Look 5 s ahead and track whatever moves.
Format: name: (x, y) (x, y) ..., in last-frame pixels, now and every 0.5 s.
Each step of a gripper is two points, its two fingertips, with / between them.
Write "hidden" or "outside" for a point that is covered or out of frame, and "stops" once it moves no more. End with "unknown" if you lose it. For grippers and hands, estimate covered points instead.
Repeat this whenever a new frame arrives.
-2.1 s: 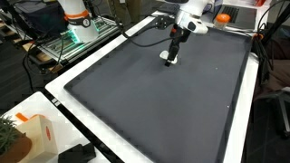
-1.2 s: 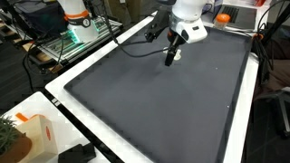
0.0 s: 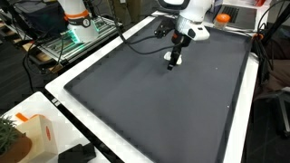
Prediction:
gripper: (170, 69)/(172, 60) (171, 63)/(173, 53) (167, 67)/(173, 56) (170, 51)/(177, 37) (172, 37)/(181, 24) (176, 49)/(187, 37) (177, 56)/(189, 46) (172, 61)/(184, 52) (173, 61)/(184, 52) (170, 60)/(181, 50) (170, 59)/(182, 50)

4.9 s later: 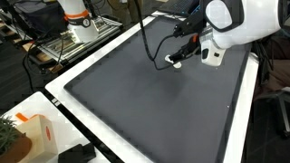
gripper: (170, 59)/(181, 50) (173, 58)/(184, 49) (182, 53)/(195, 44) (168, 40)/(181, 35) (166, 39)/(180, 34) (173, 50)/(187, 45) (158, 46)/(172, 43) (163, 48)/(177, 45) (166, 59)/(180, 54) (162, 60)/(176, 54) (164, 61)/(178, 55)

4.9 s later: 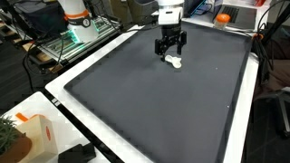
gripper: (164, 61)/(178, 54) (166, 59)/(181, 53) (163, 55)/(178, 50) (161, 53)/(176, 48) (161, 43)/(175, 36) (163, 45)/(176, 38) (168, 39)/(182, 31) (167, 39)/(181, 31) (170, 38)/(184, 29) (163, 50)/(177, 43) (163, 53)/(177, 47)

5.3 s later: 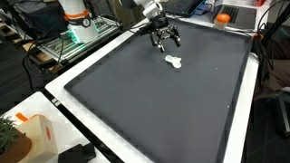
gripper: (165, 52)/(179, 46) (164, 45)/(178, 37) (151, 35)/(165, 25) (148, 38)/(160, 29) (154, 34)/(165, 25) (155, 31)/(167, 23) (152, 22)/(164, 18) outside (166, 1)/outside (161, 26)/(170, 22) (163, 48)/(173, 44)

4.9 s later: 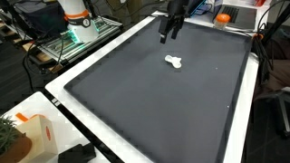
small white cloth: (174, 61) (174, 61) (174, 61) (174, 61) (173, 61) (173, 61) (173, 57) (172, 53) stops
gripper: (163, 43)/(173, 39) (170, 51)/(178, 48) (176, 54)/(181, 53) (177, 62)/(179, 61) (178, 60)/(178, 60) (176, 60)/(178, 59) (175, 55)/(180, 52) (173, 51)/(179, 43) (169, 59)/(174, 53) (179, 45)/(185, 39) (178, 23)/(186, 16)

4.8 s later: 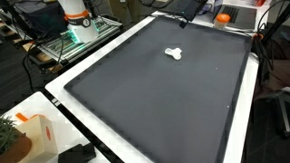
gripper: (182, 28)/(189, 21) (179, 28)/(186, 20) (180, 30)/(187, 22) (177, 36)/(185, 28) (176, 45)/(185, 39) (176, 45)/(185, 39) (176, 46)/(185, 41) (181, 48)/(190, 42) (181, 52)/(189, 46) (180, 57)/(188, 51) (181, 59)/(188, 53)

